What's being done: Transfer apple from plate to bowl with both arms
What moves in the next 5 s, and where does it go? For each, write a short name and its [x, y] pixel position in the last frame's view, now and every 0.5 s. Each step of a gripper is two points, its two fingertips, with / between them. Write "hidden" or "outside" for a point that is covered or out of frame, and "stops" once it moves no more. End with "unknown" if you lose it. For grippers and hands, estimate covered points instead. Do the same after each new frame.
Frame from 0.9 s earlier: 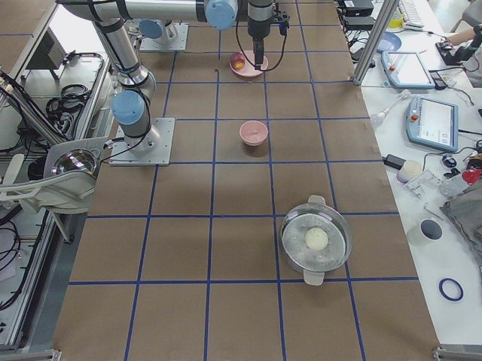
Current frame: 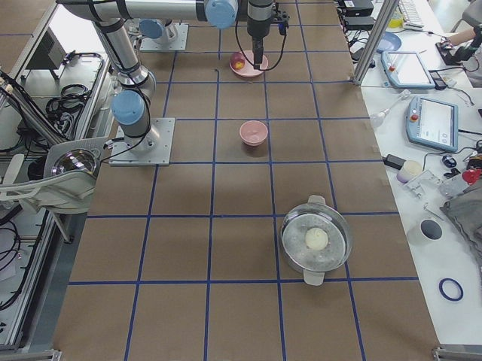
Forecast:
small pink bowl: [254, 133] [254, 133] [254, 133] [254, 133] [254, 133] [254, 133] [254, 133] [254, 133] [254, 133] [256, 127] [258, 120]
right gripper: [258, 69]/[258, 65] [257, 69]/[257, 65] [255, 68]/[255, 64] [255, 69]/[255, 66] [257, 81]/[257, 77] [260, 92]/[260, 88] [261, 107]/[261, 103] [259, 131]/[259, 127] [258, 149]/[258, 145] [258, 143]/[258, 140] [259, 135]/[260, 132]
left gripper: outside outside outside outside outside outside outside outside [256, 39]/[256, 35] [250, 55]/[250, 50] [243, 62]/[243, 57]

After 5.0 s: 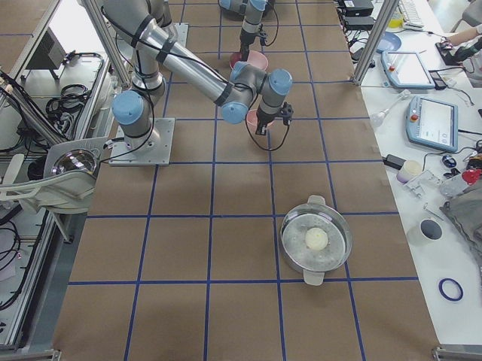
red-yellow apple: [238, 61] hidden hidden hidden hidden hidden [245, 85] [245, 87] stops
small pink bowl: [258, 120] hidden hidden hidden [244, 92] stops
right gripper: [259, 135]/[260, 132] [257, 112]/[258, 109] [256, 103]/[256, 99] [256, 104]/[256, 100] [256, 105]/[255, 100] [260, 101]/[260, 97] [265, 98]/[265, 94] [266, 95]/[266, 91] [265, 91]/[265, 87] [265, 87]/[265, 83] [263, 81]/[263, 77]
left gripper: [243, 62]/[243, 57] [241, 63]/[242, 58] [243, 62]/[243, 57] [247, 59]/[247, 54] [251, 56]/[251, 51] [249, 70]/[248, 64] [247, 83]/[245, 77] [247, 88]/[244, 83] outside outside outside

